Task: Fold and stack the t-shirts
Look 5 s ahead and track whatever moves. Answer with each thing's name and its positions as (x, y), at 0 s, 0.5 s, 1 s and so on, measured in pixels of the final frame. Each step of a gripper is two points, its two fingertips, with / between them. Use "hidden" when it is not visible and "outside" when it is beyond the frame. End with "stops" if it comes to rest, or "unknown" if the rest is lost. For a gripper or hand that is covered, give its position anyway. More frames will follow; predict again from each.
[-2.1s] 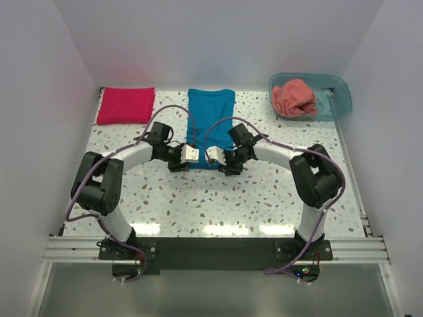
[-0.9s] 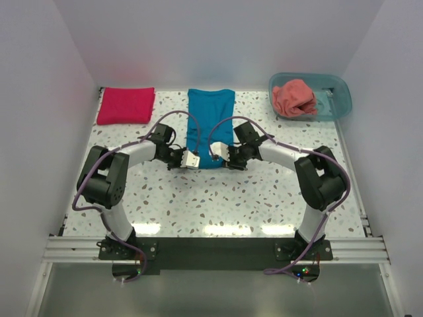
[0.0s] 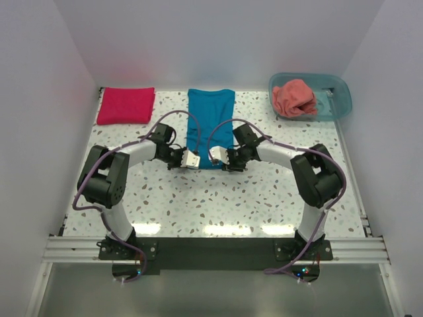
blue t-shirt: (211, 129) (211, 129) (211, 124) (214, 147) (216, 165) (214, 163) (212, 174) (210, 183) stops
robot's left gripper: (188, 167)/(188, 167) (188, 166)/(188, 166) (189, 149)/(189, 149) (190, 184)/(190, 184) (191, 152)/(191, 152) (193, 148)/(193, 148) (188, 163)/(188, 164) (204, 153)/(203, 162) (212, 162)/(211, 170) (212, 169)/(212, 169) (211, 168)/(211, 168)
robot's right gripper: (228, 171)/(227, 165) (229, 166)/(229, 166) (233, 149)/(233, 149) (243, 178)/(243, 178) (240, 158)/(240, 158) (232, 149)/(232, 149) (232, 170)/(232, 169) (230, 150)/(231, 149) (225, 150)/(225, 150) (222, 151)/(223, 151) (213, 157)/(213, 157)

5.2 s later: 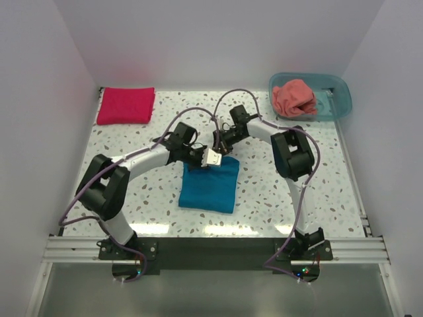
blue t-shirt: (210, 183) (210, 181) (210, 178) (210, 178) (210, 178) (210, 178) (210, 178) (210, 178) (211, 174) (214, 166) (219, 158)
robot's left gripper: (210, 167)/(210, 168) (211, 154)/(211, 154) (211, 150)/(211, 150) (206, 153)/(206, 161) (202, 146)/(202, 160) (190, 128)/(193, 141) (189, 146)/(193, 154) (188, 150)/(191, 153) (190, 150)/(190, 150) (190, 141)/(190, 141) (188, 134)/(193, 137)
robot's right gripper: (209, 160)/(209, 160) (209, 170)/(210, 170) (210, 171)/(211, 171) (211, 166)/(212, 166) (212, 150)/(214, 148) (233, 145)/(239, 141) (231, 154)/(237, 151) (234, 157)/(235, 157) (236, 152)/(236, 152) (244, 149)/(244, 149) (242, 137)/(246, 134)

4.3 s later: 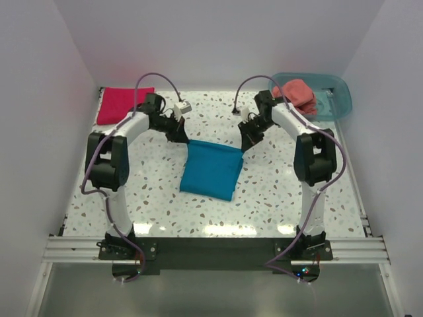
blue t-shirt: (211, 170) (217, 161) (219, 157) (219, 156) (221, 155) (222, 155) (223, 155) (225, 154) (226, 152) (221, 155) (218, 157)
robot's left gripper: (189, 141)/(189, 141) (192, 140)/(192, 140) (189, 129)/(195, 134) (204, 178)/(207, 179) (195, 178)/(198, 176) (169, 149)/(176, 149) (162, 158)/(172, 156) (163, 161)/(173, 157) (178, 157)/(189, 150) (197, 159)/(205, 148) (206, 154)/(208, 150)
robot's right gripper: (243, 151)/(243, 151) (243, 140)/(243, 140) (239, 133)/(244, 130) (222, 179)/(226, 179) (235, 176)/(238, 177) (219, 154)/(223, 149) (195, 177)/(199, 169) (200, 174)/(200, 174) (204, 167)/(204, 167) (198, 163)/(198, 163) (191, 161)/(191, 161)

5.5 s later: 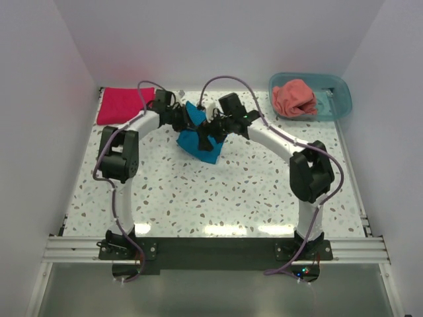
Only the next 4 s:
blue t-shirt: (201, 134) (182, 119) (164, 103) (156, 93) (150, 90) (138, 94) (133, 96) (127, 103) (126, 104)
robot's left gripper: (196, 130)/(197, 129) (171, 108)/(172, 108) (160, 99)/(161, 99) (156, 89)/(156, 90) (148, 87)/(149, 87) (133, 88)/(134, 88) (125, 93)/(126, 93) (98, 82)/(118, 88) (116, 64)/(139, 72)
robot's right gripper: (199, 149)/(210, 136) (218, 140)/(232, 127) (220, 141)/(233, 128) (220, 142)/(234, 128) (221, 142)/(234, 129) (219, 140)/(232, 126) (218, 139)/(231, 126) (219, 140)/(232, 127) (248, 129)/(265, 120)

